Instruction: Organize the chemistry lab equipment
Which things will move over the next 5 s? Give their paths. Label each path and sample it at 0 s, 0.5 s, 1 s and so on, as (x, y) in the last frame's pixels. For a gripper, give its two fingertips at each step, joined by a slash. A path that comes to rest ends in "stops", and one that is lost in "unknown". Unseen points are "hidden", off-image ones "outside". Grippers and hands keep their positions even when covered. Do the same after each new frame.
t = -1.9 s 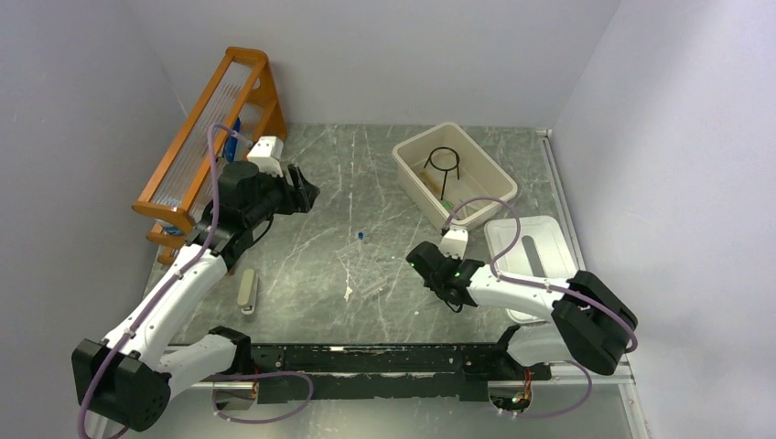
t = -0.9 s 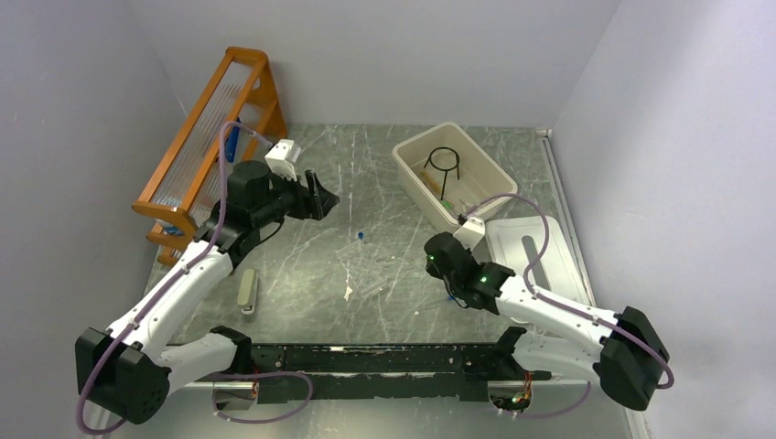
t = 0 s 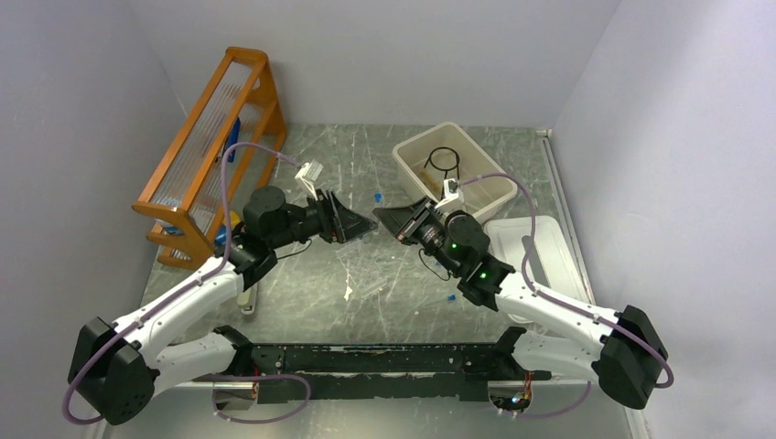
blue-capped test tube: (376, 212) (375, 212) (377, 208) (377, 210) (377, 216) (379, 218) (376, 231) (369, 243) (366, 247) hidden hidden
robot's left gripper: (365, 221)/(376, 224) (376, 225)/(377, 226) (371, 217)/(372, 218) (364, 229)/(365, 229) (363, 232)/(364, 232) (356, 222)/(367, 235) (305, 192)/(328, 200) (287, 189)/(311, 194) stops
robot's right gripper: (377, 209)/(378, 210) (373, 208)/(374, 208) (377, 190)/(388, 195) (377, 203)/(385, 204) (373, 209)/(377, 210) (377, 204)/(379, 204) (371, 226)/(374, 225) (368, 239)/(371, 237) (363, 238)/(366, 237) (364, 241)/(367, 239) (360, 245)/(370, 239)

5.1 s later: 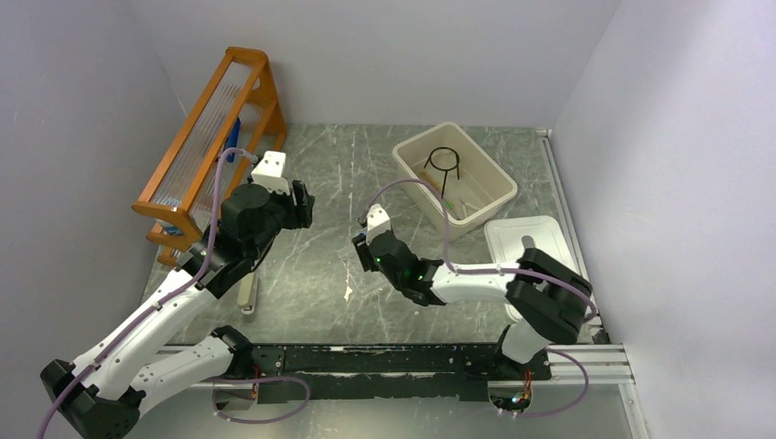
blue-capped test tube: hidden hidden (440, 301) hidden hidden hidden (405, 232) (387, 216) (384, 211) stops
robot's left gripper: (288, 193)/(313, 196) (289, 193)/(316, 197) (293, 194)/(321, 200) (297, 197)/(324, 204) (302, 199)/(327, 206) (309, 201)/(334, 209) (347, 210)/(366, 223) (374, 217)/(383, 223) (384, 227)/(385, 227) (378, 216)/(378, 217) (372, 219)/(372, 220)
robot's right gripper: (359, 246)/(374, 238) (382, 229)/(398, 226) (434, 273)/(450, 277) (438, 288)/(455, 295) (437, 289)/(449, 294) (437, 285)/(441, 286) (409, 223)/(412, 224) (386, 201)/(388, 201) (379, 198)/(388, 198) (387, 183)/(398, 186) (381, 195)/(388, 197)

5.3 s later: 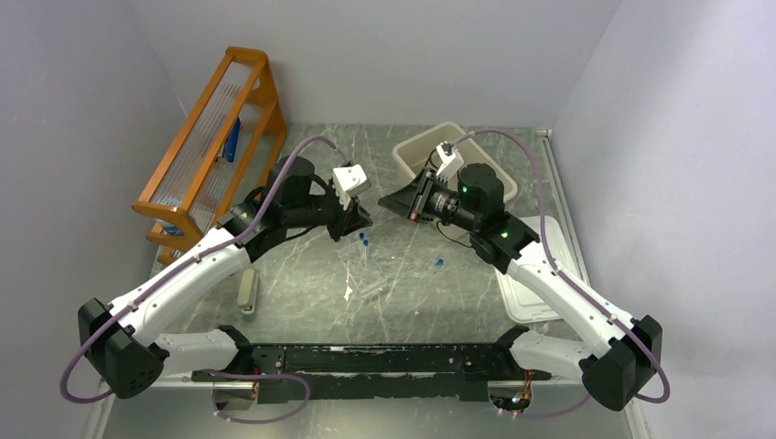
blue-capped test tube: (382, 210) (385, 217) (378, 240) (373, 249) hidden hidden hidden (370, 257) stops
robot's left gripper: (371, 219)/(372, 221) (351, 198)/(368, 216) (301, 187)/(327, 195) (288, 189)/(314, 196) (286, 190)/(313, 196) (285, 191)/(312, 197) (285, 190)/(312, 197) (285, 192)/(313, 198) (286, 193)/(314, 199) (287, 193)/(314, 199) (304, 196)/(334, 204)
robot's right gripper: (381, 201)/(383, 201) (390, 196)/(392, 195) (378, 240)/(381, 239) (371, 244)/(374, 242) (369, 246)/(372, 245) (365, 249)/(372, 246) (365, 235)/(383, 229) (426, 242)/(441, 246) (432, 261)/(446, 264) (433, 261)/(437, 262) (417, 232)/(421, 233)

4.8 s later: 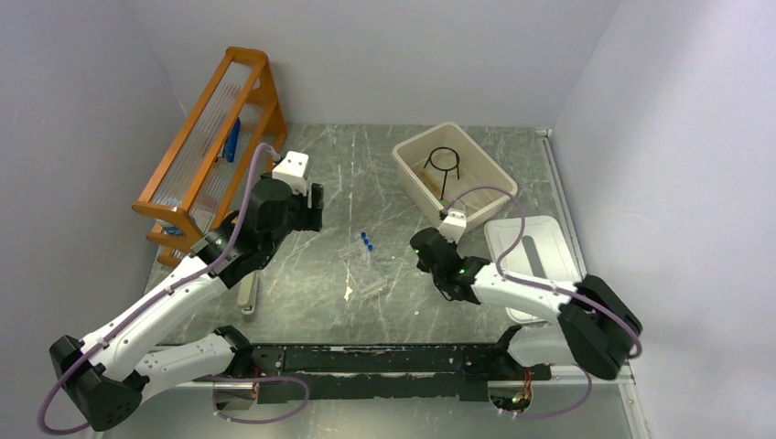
blue-capped test tube: hidden (404, 216) (393, 207) (390, 206) (387, 208) (382, 212) (377, 215) (391, 211) (379, 239) (376, 253) (375, 259)
robot's left gripper: (294, 195)/(322, 202) (346, 205)/(370, 211) (385, 215)/(392, 218) (392, 221)/(393, 221) (385, 220)/(385, 220) (371, 229)/(372, 230) (369, 228)/(370, 230) (325, 199)/(348, 212) (296, 192)/(323, 200) stops
robot's right gripper: (424, 251)/(427, 251) (404, 206)/(407, 206) (390, 195)/(393, 195) (385, 194)/(391, 195) (379, 184)/(396, 185) (377, 202)/(385, 201) (375, 206)/(377, 206) (390, 201)/(393, 200) (382, 235)/(385, 233) (372, 244)/(375, 242) (371, 250)/(374, 248)

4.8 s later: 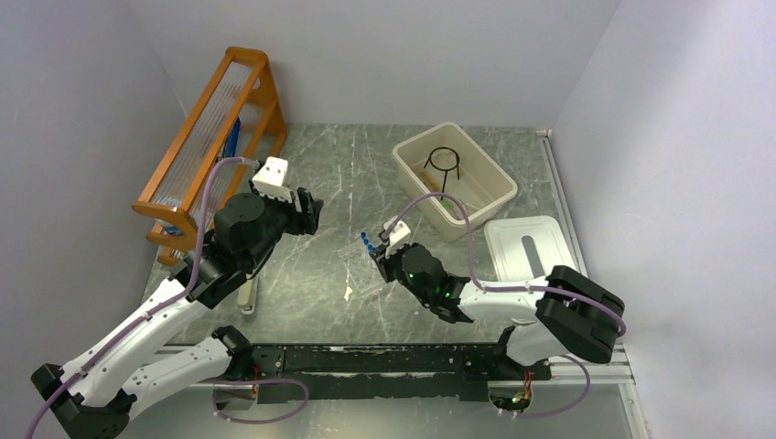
white plastic bin lid: (535, 267) (535, 267) (535, 267) (535, 267) (535, 267) (535, 267) (535, 267) (533, 268) (522, 275) (520, 271) (526, 254)
robot's left gripper: (294, 192)/(321, 199) (293, 193)/(321, 200) (291, 193)/(319, 200) (289, 193)/(317, 199) (292, 194)/(320, 201) (312, 201)/(338, 212) (317, 204)/(343, 215) (321, 206)/(346, 217) (331, 209)/(354, 220) (361, 214)/(383, 224) (410, 222)/(431, 236)
robot's right gripper: (371, 251)/(374, 249) (372, 251)/(375, 249) (372, 252)/(377, 249) (370, 250)/(384, 242) (399, 217)/(419, 215) (471, 222)/(479, 225) (490, 244)/(507, 256) (489, 256)/(505, 266) (489, 249)/(493, 251) (493, 245)/(494, 245) (507, 227)/(507, 227)

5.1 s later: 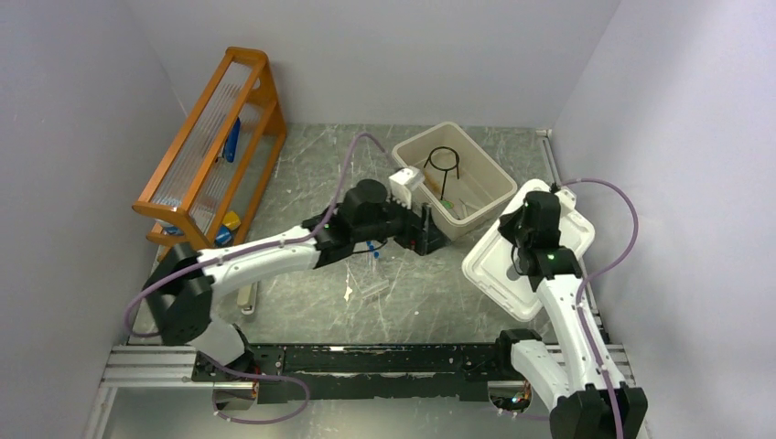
white plastic bin lid: (527, 250) (515, 227) (499, 210) (478, 168) (445, 135) (446, 148) (440, 162) (444, 165) stops
robot's left gripper: (429, 228)/(450, 241) (460, 240)/(478, 251) (468, 239)/(471, 241) (452, 200)/(456, 201) (439, 163)/(442, 162) (442, 169)/(444, 167) (422, 194)/(436, 183) (403, 185)/(424, 177) (393, 171)/(415, 168) (403, 172)/(419, 171) (415, 178)/(427, 179)
robot's right gripper: (507, 220)/(507, 220) (497, 201)/(497, 201) (478, 193)/(481, 194) (484, 178)/(499, 183) (494, 186)/(509, 196) (495, 195)/(509, 205) (490, 202)/(504, 212) (485, 204)/(499, 214) (486, 195)/(505, 210) (495, 176)/(515, 190) (502, 181)/(519, 192)

